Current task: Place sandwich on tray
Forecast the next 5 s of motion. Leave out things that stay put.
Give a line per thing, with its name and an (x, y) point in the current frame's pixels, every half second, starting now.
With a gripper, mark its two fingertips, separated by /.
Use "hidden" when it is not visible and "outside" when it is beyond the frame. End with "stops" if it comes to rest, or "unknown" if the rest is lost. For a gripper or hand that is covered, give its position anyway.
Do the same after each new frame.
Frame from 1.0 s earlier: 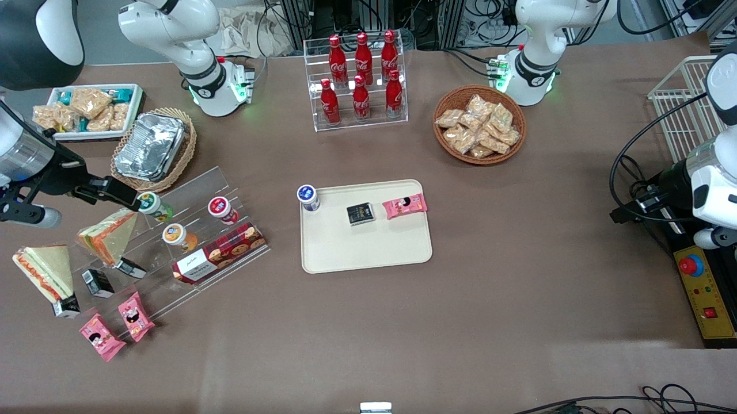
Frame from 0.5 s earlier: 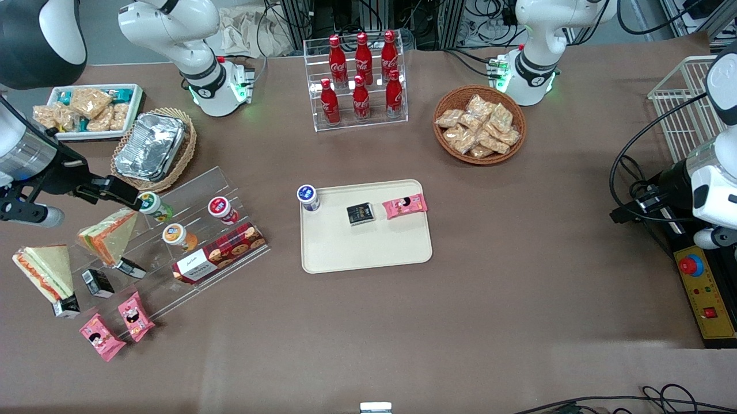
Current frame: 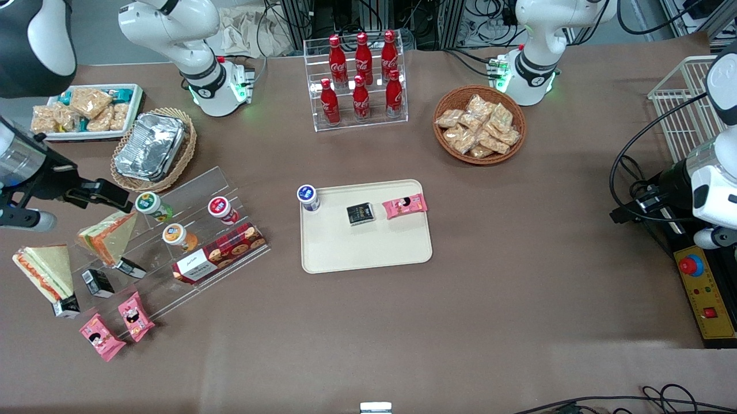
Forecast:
wrapped triangular sandwich: (46, 270) (46, 270) (46, 270) (46, 270) (46, 270) (46, 270) (47, 270) (47, 271) (43, 273) (44, 267) (146, 259)
gripper: (89, 205)/(129, 209) (42, 221)/(86, 215) (9, 241)/(56, 229) outside/(34, 241) outside/(37, 253) (2, 278)/(42, 262) (14, 276)/(52, 260) (26, 273)/(55, 261) (33, 272)/(48, 265) (27, 260)/(36, 255) (125, 254)/(134, 247)

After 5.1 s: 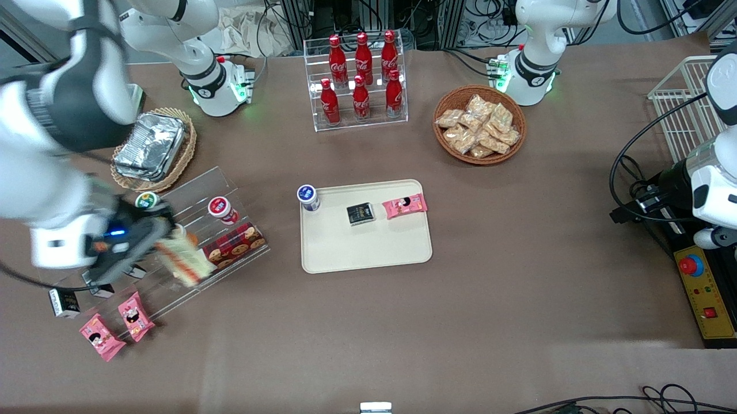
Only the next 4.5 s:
wrapped triangular sandwich: (183, 256) (324, 245) (363, 251) (363, 247) stops
gripper: (167, 248)/(175, 241) (301, 235)/(306, 227) (341, 245)/(344, 237) (356, 246)/(357, 239) (361, 241)/(362, 235) (364, 243)/(365, 234) (360, 255)/(363, 227) (360, 247)/(365, 217) (337, 222)/(364, 195) (275, 204)/(314, 199)

